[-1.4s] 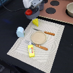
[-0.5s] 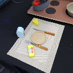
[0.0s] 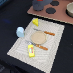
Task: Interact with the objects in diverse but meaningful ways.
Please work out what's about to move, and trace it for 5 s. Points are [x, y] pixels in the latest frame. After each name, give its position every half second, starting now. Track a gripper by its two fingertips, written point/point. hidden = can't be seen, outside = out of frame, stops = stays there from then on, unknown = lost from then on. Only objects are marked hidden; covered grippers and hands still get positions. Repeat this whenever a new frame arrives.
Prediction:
shallow gray pan: [44, 1] [46, 1] [47, 0] [48, 0] [50, 0] [52, 1] [53, 3] [54, 6] [53, 7] [52, 8] [51, 8]
red toy strawberry: [40, 0] hidden hidden hidden hidden [49, 1] [50, 3] [51, 5] [50, 6] [49, 7] [49, 7]
gripper: outside outside outside outside outside outside outside [58, 0]/[58, 0] [57, 2]/[57, 1] [56, 3]/[56, 3] [55, 4]/[55, 4]

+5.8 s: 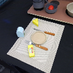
red toy strawberry: [51, 8] [49, 7] [49, 7] [49, 7] [48, 7] [48, 7] [48, 7] hidden hidden hidden [48, 7]
deep gray pot: [39, 3] [39, 5] [39, 5] [39, 5] [39, 5] [39, 5] [39, 5] hidden hidden hidden hidden
gripper: outside outside outside outside outside [51, 7]/[62, 6] [48, 11]/[57, 8] [45, 16]/[55, 13] [39, 25]/[51, 22] [34, 34]/[46, 32] [29, 41]/[42, 40]

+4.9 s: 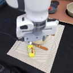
yellow butter box: [31, 51] [31, 51] [31, 51] [31, 51] [32, 51] [35, 49] [43, 40] [46, 34] [49, 28] [51, 24] [51, 22]
gripper: [30, 40]/[43, 38] [26, 47]/[38, 46] [25, 50]/[37, 49] [27, 51]/[36, 50] [30, 51]/[34, 50] [32, 50]/[37, 50] [40, 39]/[45, 38] [44, 34]/[48, 31] [47, 29]/[50, 27] [50, 24]/[53, 21] [52, 20]/[54, 18]

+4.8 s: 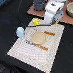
yellow butter box: [52, 21] [51, 22] [49, 23] [48, 23] [46, 25] stops
gripper: [52, 22]/[54, 19] [53, 21]/[54, 18] [51, 23]/[53, 21] [48, 24]/[49, 21] [47, 24]/[48, 21] [47, 26]/[47, 19] [44, 26]/[44, 19] [40, 26]/[42, 20] [37, 26]/[43, 21] [36, 24]/[43, 21] [34, 22]/[40, 18]

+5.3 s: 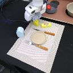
yellow cheese wedge: [36, 22] [36, 22] [36, 22] [36, 22] [36, 21] [37, 20] [40, 26] [41, 33] [41, 36] [40, 37] [40, 37]
gripper: [32, 22]/[39, 18] [32, 23]/[39, 20] [32, 23]/[39, 21] [34, 23]/[38, 21] [34, 21]/[39, 20] [34, 19]/[39, 18] [36, 25]/[42, 23] [39, 32]/[45, 31] [37, 36]/[43, 35] [36, 36]/[46, 35] [36, 31]/[47, 30]

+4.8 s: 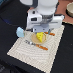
gripper: [37, 33]/[48, 32] [33, 28]/[44, 26] [30, 27]/[38, 22] [28, 26]/[33, 19] [27, 25]/[28, 18] [27, 29]/[26, 22] [22, 33]/[22, 25] [17, 33]/[19, 25] [17, 31]/[19, 23] [19, 30]/[21, 23] [20, 32]/[22, 25]

